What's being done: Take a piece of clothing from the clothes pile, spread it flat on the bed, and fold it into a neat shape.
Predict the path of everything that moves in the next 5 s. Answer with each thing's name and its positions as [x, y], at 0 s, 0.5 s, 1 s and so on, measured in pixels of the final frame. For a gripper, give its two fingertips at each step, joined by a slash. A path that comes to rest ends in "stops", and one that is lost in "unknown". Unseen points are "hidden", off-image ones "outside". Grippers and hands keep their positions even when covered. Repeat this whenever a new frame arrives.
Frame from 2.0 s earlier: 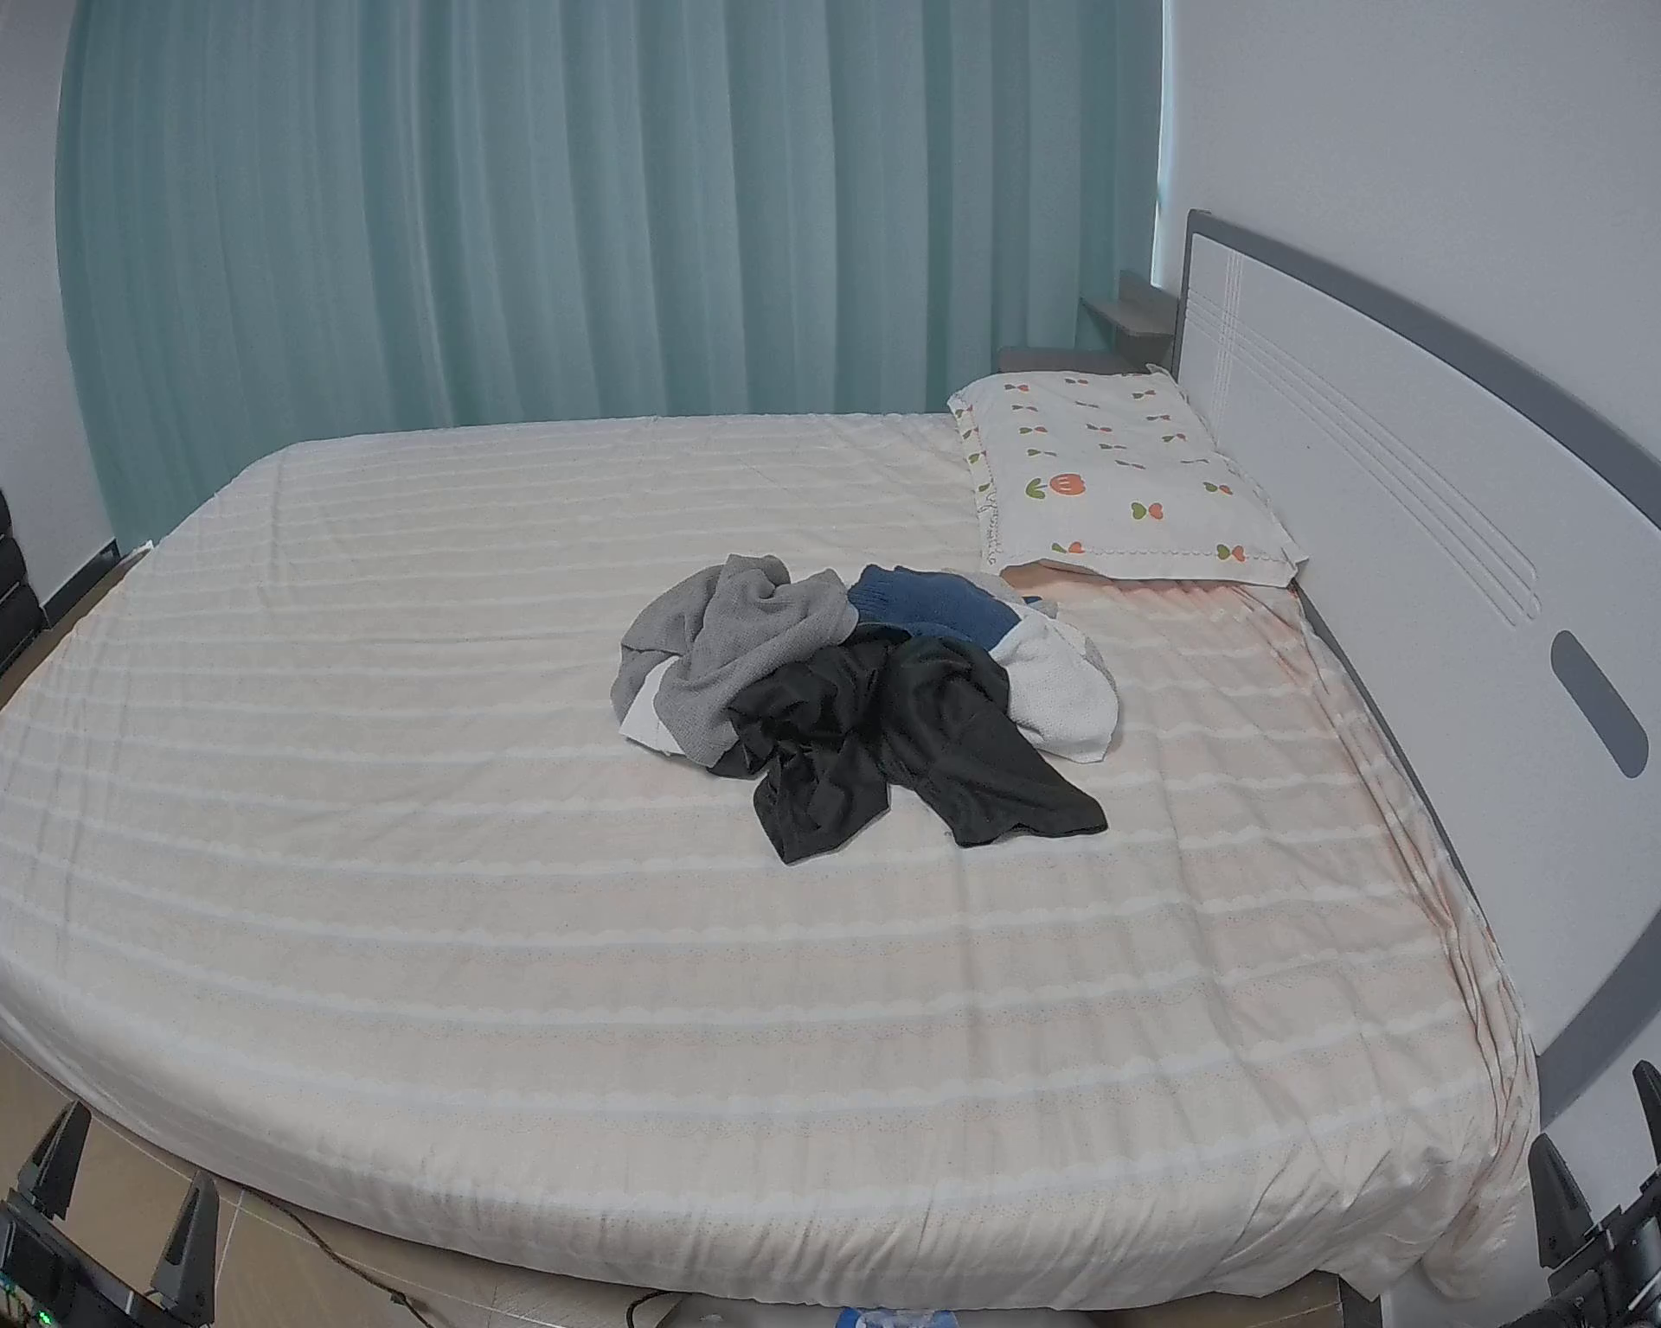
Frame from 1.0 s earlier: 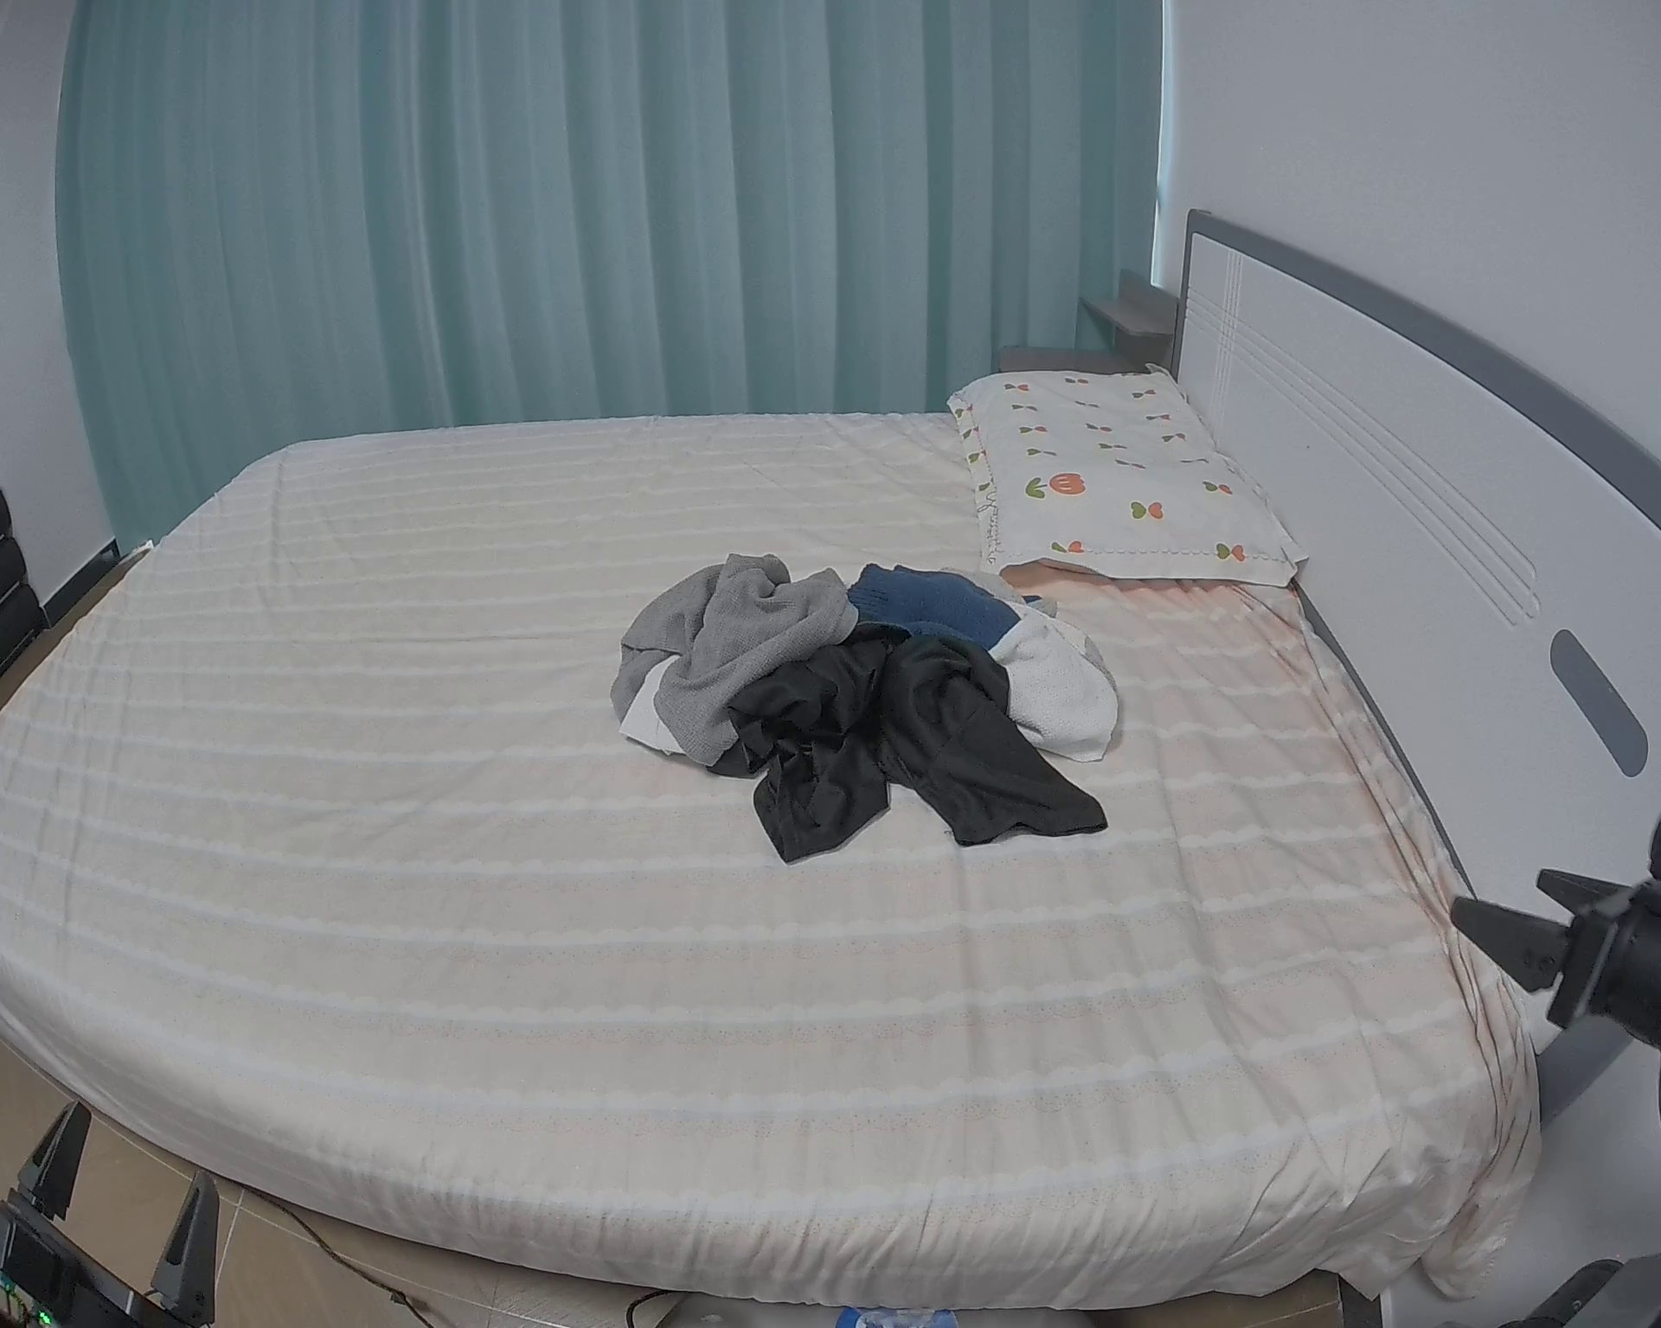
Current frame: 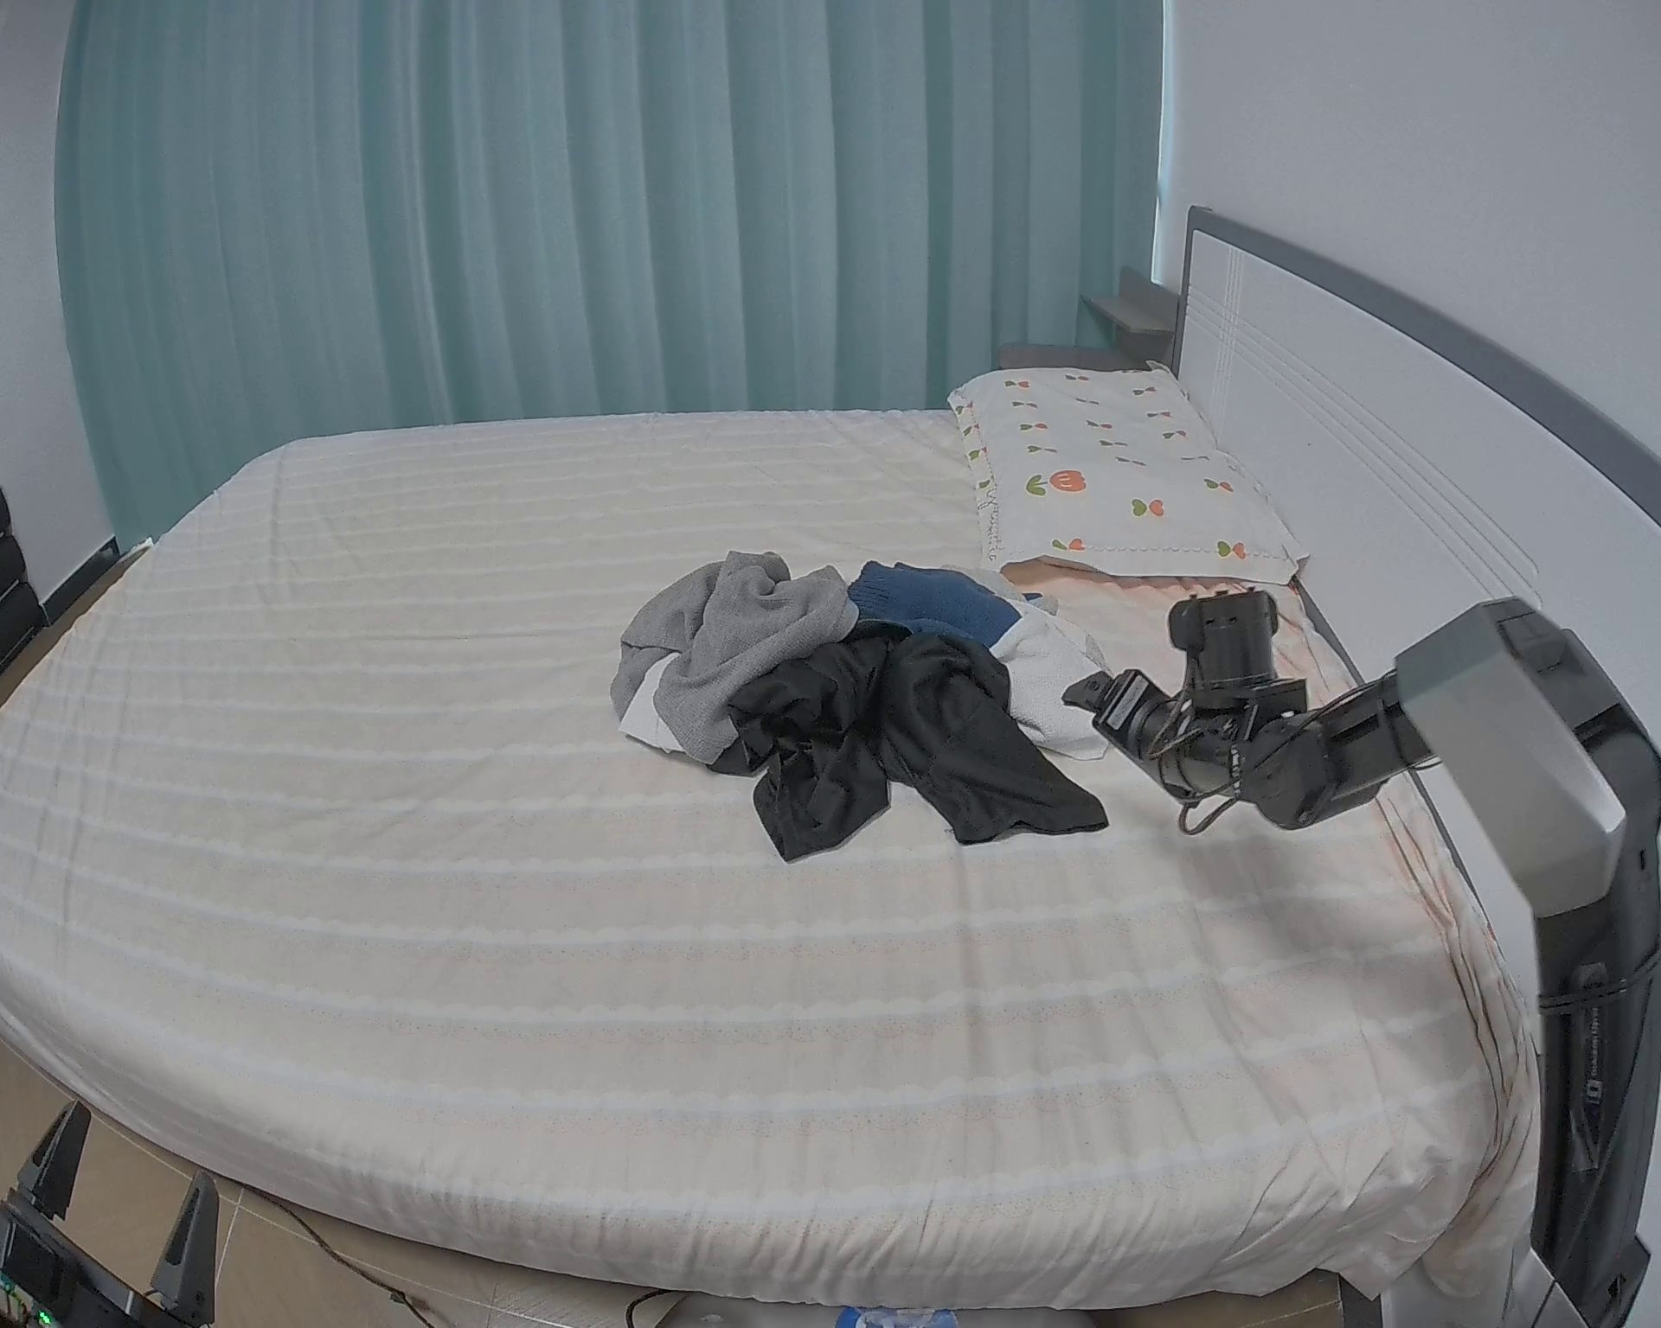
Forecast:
black T-shirt: [906, 737] [906, 737] [906, 737] [906, 738] [915, 751] [950, 794] [1002, 823] [1043, 848] [1035, 857] stops
robot's left gripper: [88, 1109]/[206, 1177] [88, 1109]/[206, 1178] [88, 1109]/[206, 1178] [87, 1109]/[206, 1177] [88, 1109]/[206, 1178] [88, 1109]/[207, 1178] [2, 1017]/[93, 1084] [174, 913]/[284, 993] [504, 937]/[640, 1009] [702, 949]/[832, 992] [762, 901]/[886, 915]
robot's right gripper: [1064, 698]/[1139, 767] [1037, 752]/[1107, 818] [1033, 754]/[1101, 818] [1064, 795]/[1068, 799] [1086, 849]/[1091, 854] [1143, 943]/[1148, 947] [1261, 870]/[1264, 875] [1295, 772]/[1296, 777] [1270, 762]/[1271, 767] [1210, 771]/[1210, 775] [1237, 745]/[1237, 749]

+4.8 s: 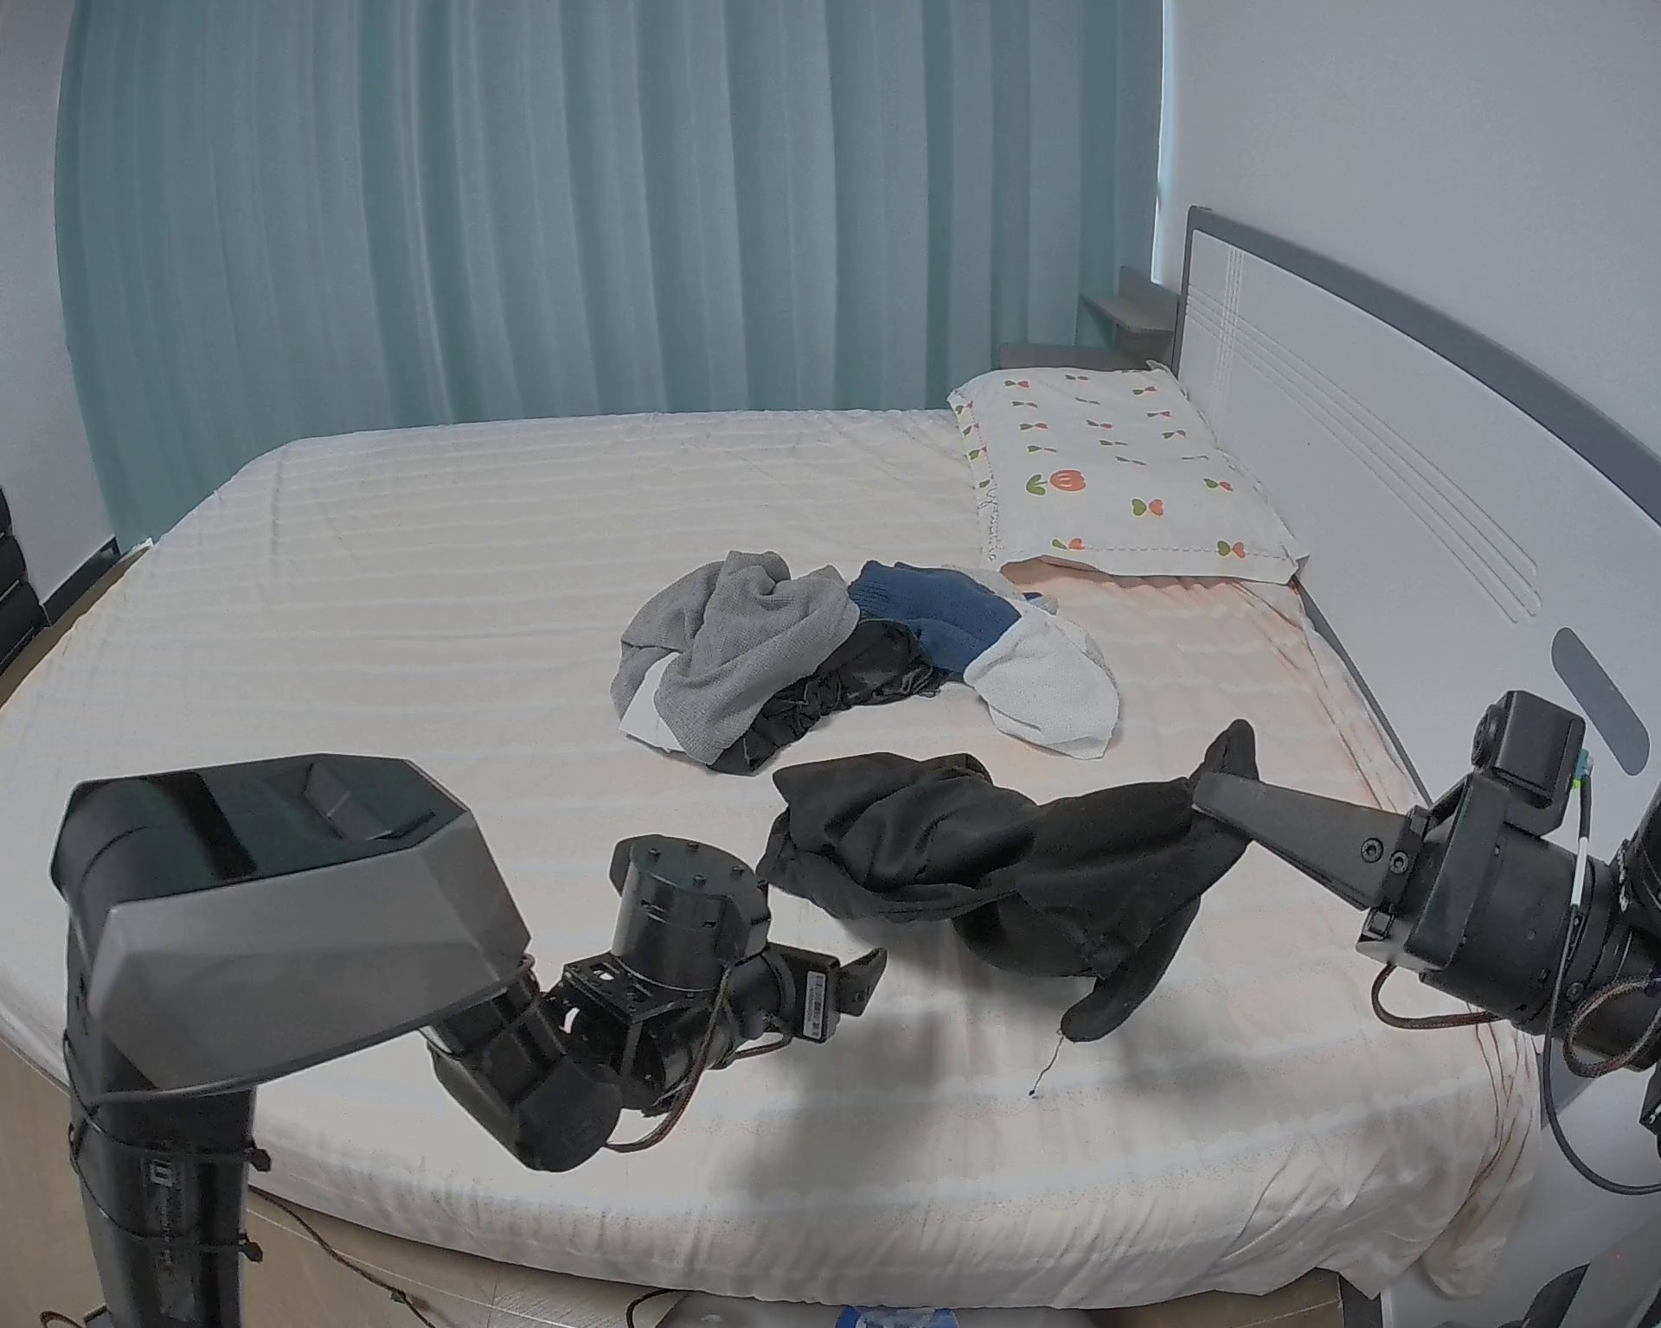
black T-shirt: [1012, 864] [1053, 845] [1060, 856] [1054, 849] [1004, 854] [936, 907] [909, 915] [910, 909] [950, 906] [990, 906] [996, 913]
robot's left gripper: [750, 920]/[877, 944] [767, 890]/[886, 897] [794, 897]/[801, 897] [773, 825]/[782, 822] [629, 723]/[638, 718] [620, 826]/[626, 820] [617, 901]/[623, 895] [626, 892]/[632, 885] [621, 885]/[627, 878] [612, 872]/[618, 865] [606, 874]/[611, 867]
robot's right gripper: [1223, 763]/[1224, 766] [1281, 667]/[1280, 673] [1312, 639]/[1312, 645] [1240, 648]/[1242, 654] [1263, 497]/[1265, 504] [1221, 730]/[1225, 735] [1229, 777]/[1232, 783] [1238, 790]/[1242, 795] [1250, 767]/[1254, 772] [1248, 709]/[1252, 715] [1237, 716]/[1241, 722]

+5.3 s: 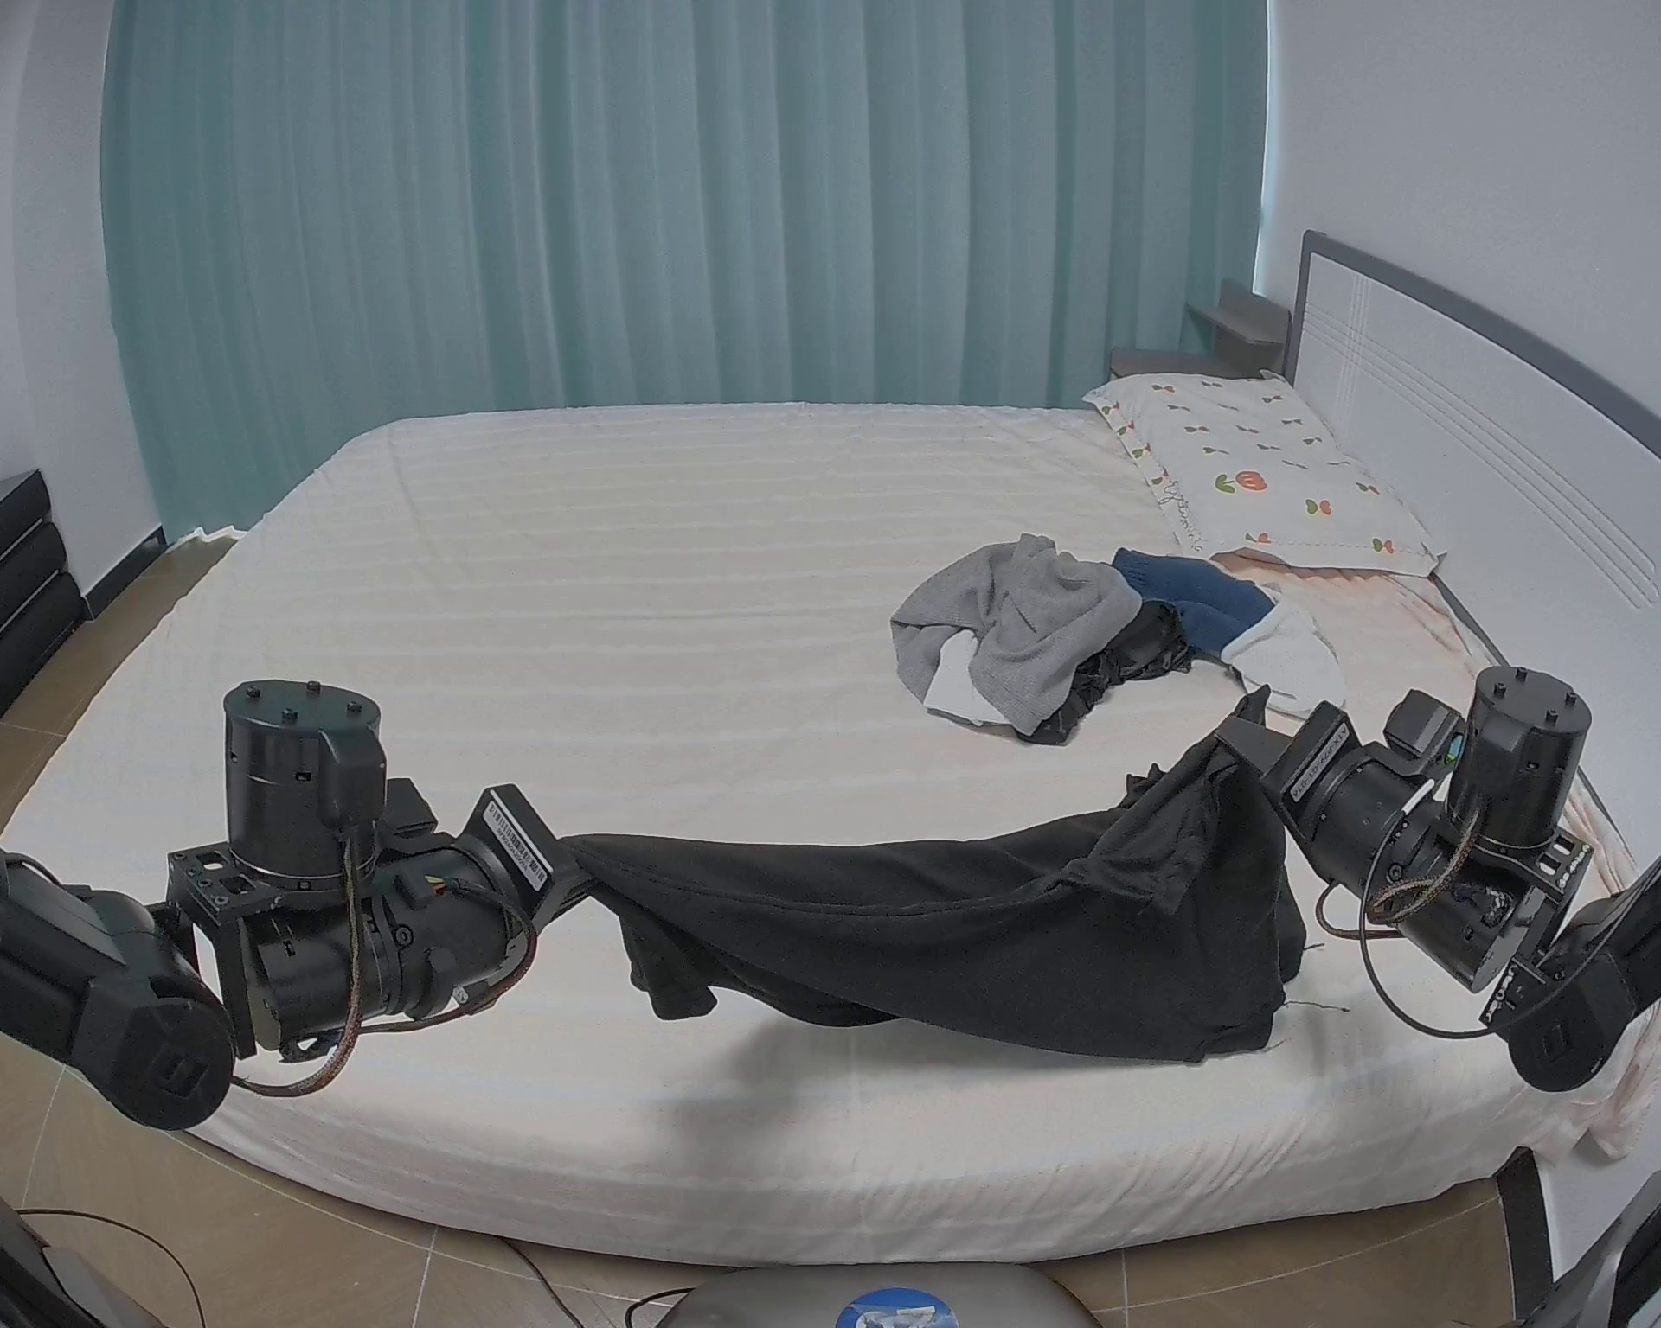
black T-shirt: [999, 918] [997, 921] [992, 927] [987, 933] [990, 949] [987, 950] [959, 849] [962, 695] [995, 689] [973, 805] [958, 918]
robot's left gripper: [604, 871]/[609, 864] [592, 863]/[597, 855] [579, 853]/[583, 845] [567, 842]/[572, 834] [568, 856]/[573, 848] [576, 901]/[582, 894] [494, 792]/[499, 784] [462, 516]/[467, 504] [581, 548]/[586, 538] [659, 616]/[664, 609] [701, 701]/[705, 695]
robot's right gripper: [1233, 715]/[1237, 721] [1218, 695]/[1222, 701] [1205, 681]/[1209, 687] [1202, 675]/[1206, 681] [1222, 710]/[1226, 715] [1285, 740]/[1288, 745] [1442, 574]/[1444, 581] [1541, 134]/[1543, 144] [1362, 205]/[1366, 213] [1276, 345]/[1281, 351] [1202, 524]/[1207, 529]

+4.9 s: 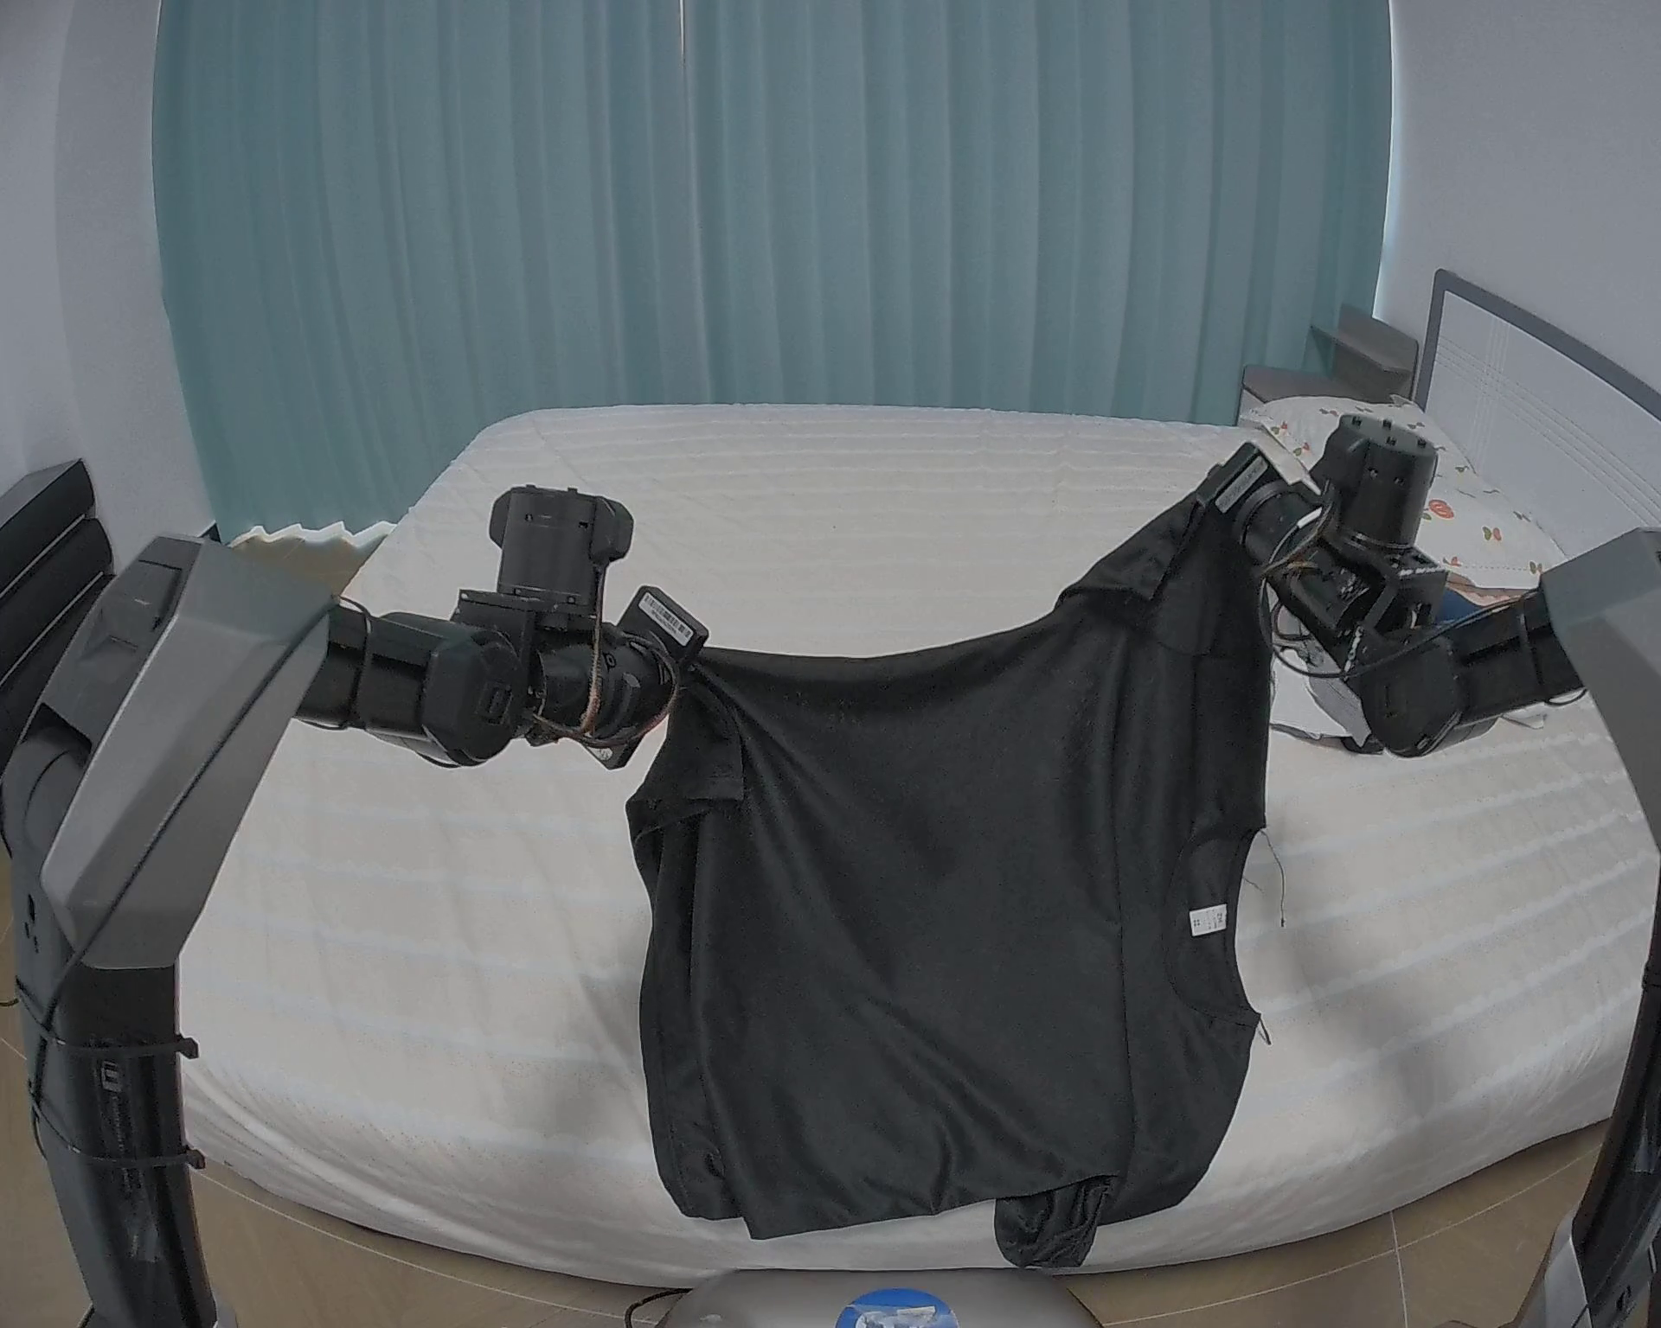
black T-shirt: [960, 903] [950, 978] [948, 986] [946, 994] [945, 1001] [945, 1001] [945, 1001] [960, 993] [966, 991] [966, 986] [960, 929]
robot's left gripper: [695, 690]/[699, 684] [680, 811]/[741, 718] [631, 906]/[709, 828] [605, 869]/[677, 778] [574, 954]/[644, 860] [577, 1002]/[644, 909] [579, 1010]/[648, 918] [578, 1011]/[647, 919] [589, 1036]/[675, 959] [597, 1070]/[687, 996] [618, 1090]/[720, 1029]
robot's right gripper: [1215, 489]/[1219, 495] [1125, 629]/[1197, 692] [1146, 757]/[1224, 809] [1202, 775]/[1268, 836] [1228, 833]/[1287, 901] [1213, 976]/[1281, 1022] [1226, 1028]/[1242, 1038] [1330, 977]/[1333, 979] [1320, 929]/[1366, 967] [1289, 940]/[1350, 985] [1268, 956]/[1331, 998]

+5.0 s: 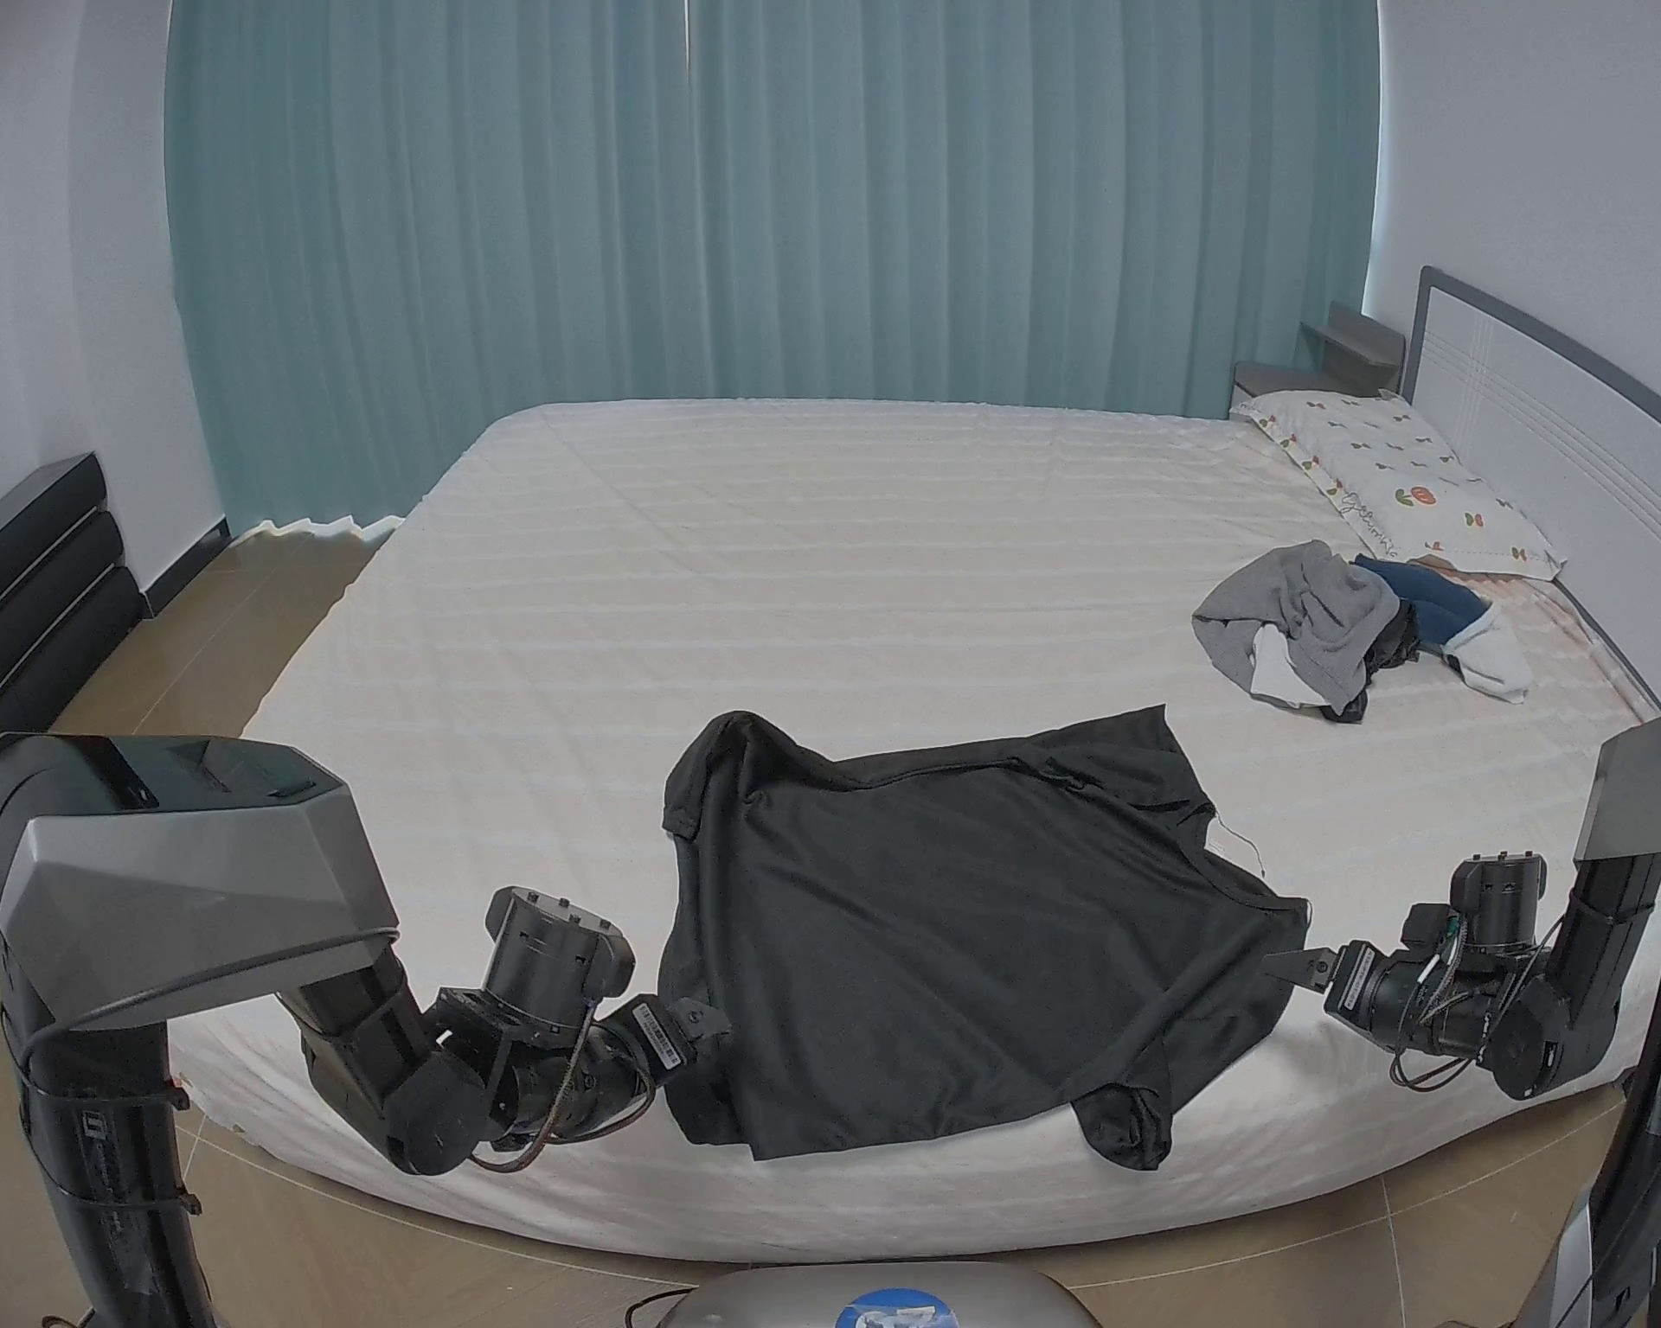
black T-shirt: [960, 929] [959, 925] [958, 921] [957, 915] [954, 908] [951, 891] [945, 884] [945, 884] [945, 884] [948, 890] [955, 905]
robot's left gripper: [618, 1090]/[720, 1029] [636, 1079]/[745, 1031] [666, 1055]/[672, 1053] [584, 986]/[589, 983] [520, 952]/[525, 949] [494, 899]/[499, 895] [507, 913]/[511, 908] [510, 924]/[514, 920] [516, 930]/[519, 925] [516, 931]/[519, 927] [537, 1001]/[542, 997]
robot's right gripper: [1268, 956]/[1331, 998] [1258, 963]/[1322, 1004] [1255, 968]/[1319, 1009] [1210, 1009]/[1279, 1042] [1206, 983]/[1272, 1020] [1281, 912]/[1285, 915] [1242, 868]/[1264, 886] [1221, 901]/[1280, 951] [1149, 957]/[1217, 1002] [1178, 977]/[1184, 982] [1288, 1003]/[1292, 1006]

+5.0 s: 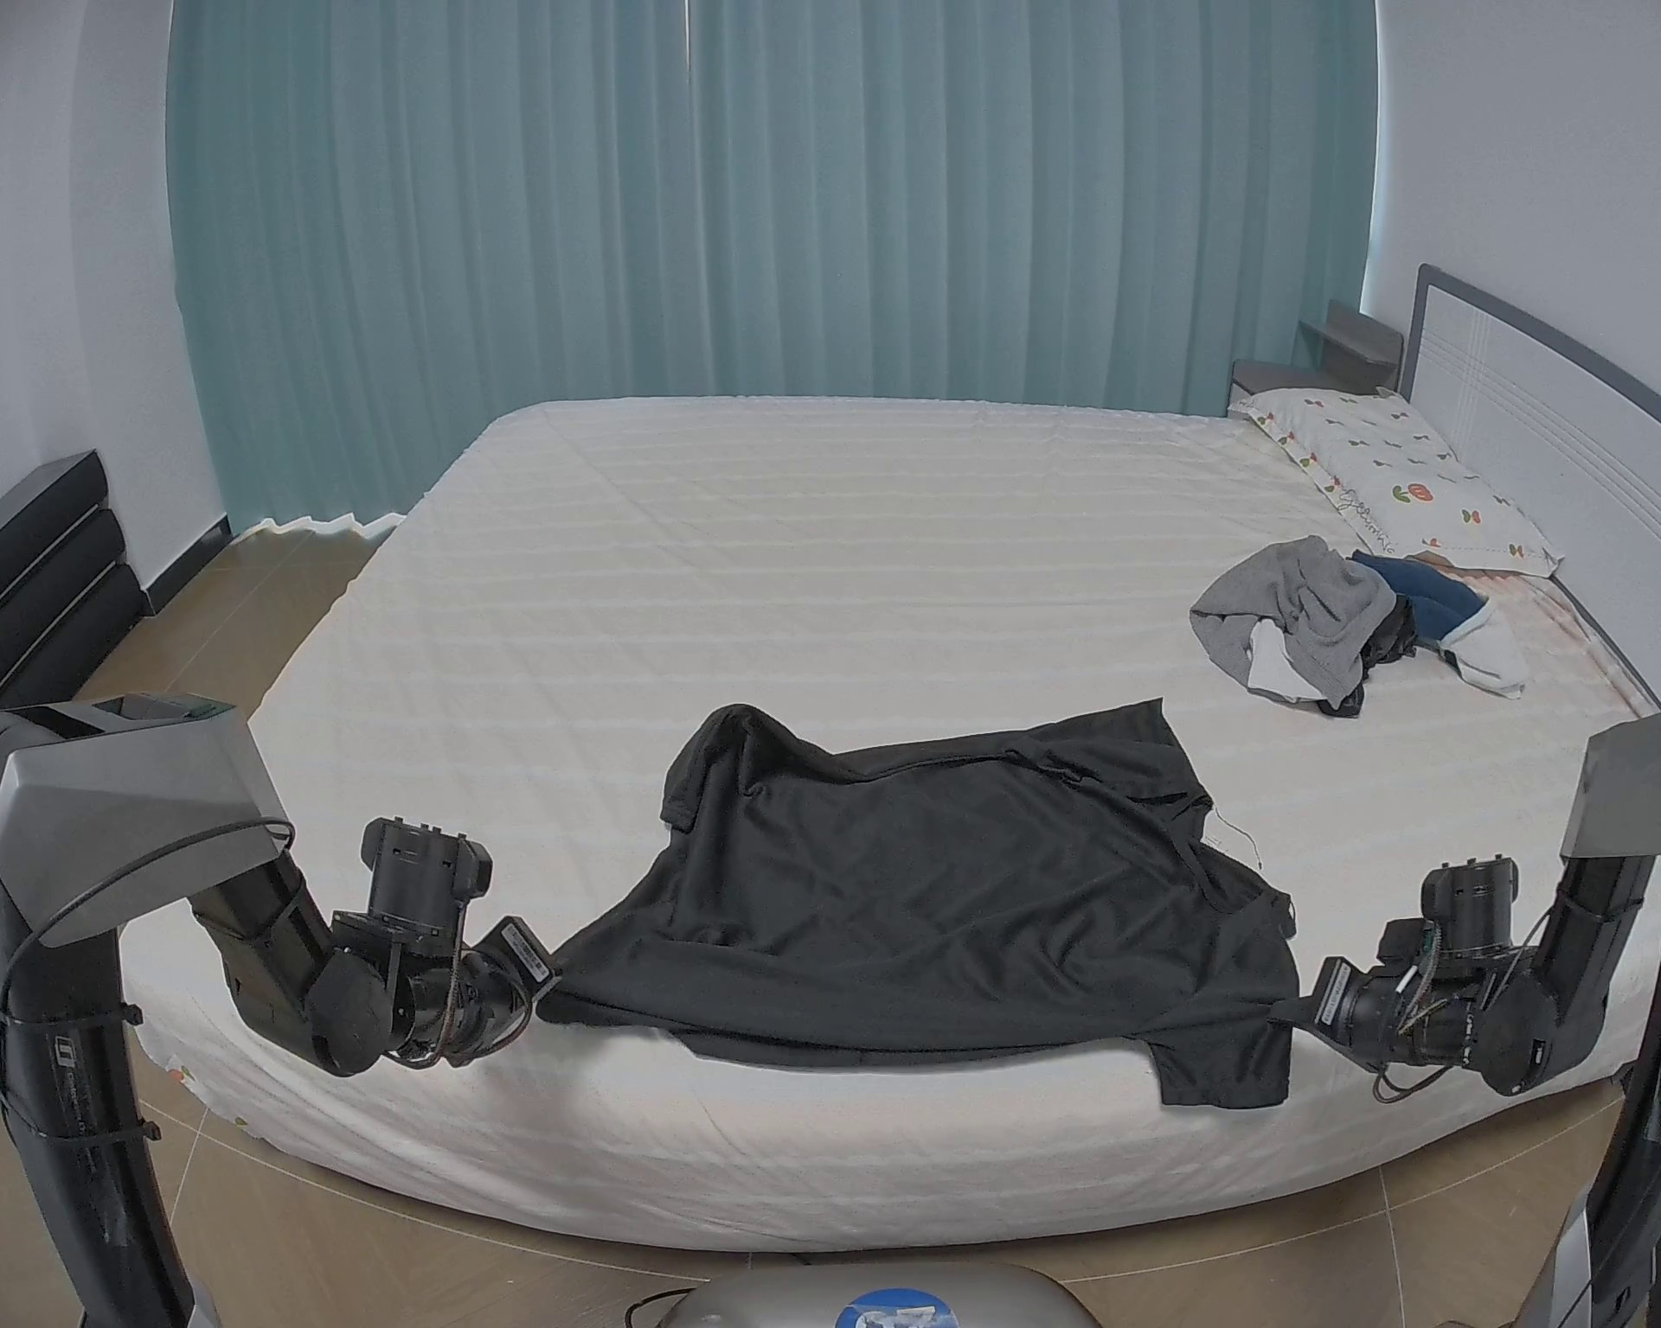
black T-shirt: [955, 905] [971, 923] [963, 931] [963, 944] [969, 1013] [971, 1038] [971, 1048] [965, 1042] [959, 1036] stops
robot's left gripper: [537, 1001]/[542, 997] [583, 1066]/[588, 1062] [540, 1085]/[640, 1032] [541, 1006]/[632, 933] [561, 977]/[643, 895] [590, 916]/[679, 853] [622, 896]/[708, 843] [650, 831]/[655, 828] [625, 770]/[630, 768] [587, 799]/[672, 764] [546, 845]/[637, 804]
robot's right gripper: [1288, 1003]/[1292, 1006] [1339, 1044]/[1343, 1045] [1291, 968]/[1355, 1011] [1285, 860]/[1329, 937] [1257, 879]/[1301, 958] [1255, 888]/[1296, 971] [1256, 891]/[1297, 974] [1258, 891]/[1298, 974] [1254, 897]/[1296, 979] [1256, 887]/[1296, 968] [1263, 857]/[1303, 939]

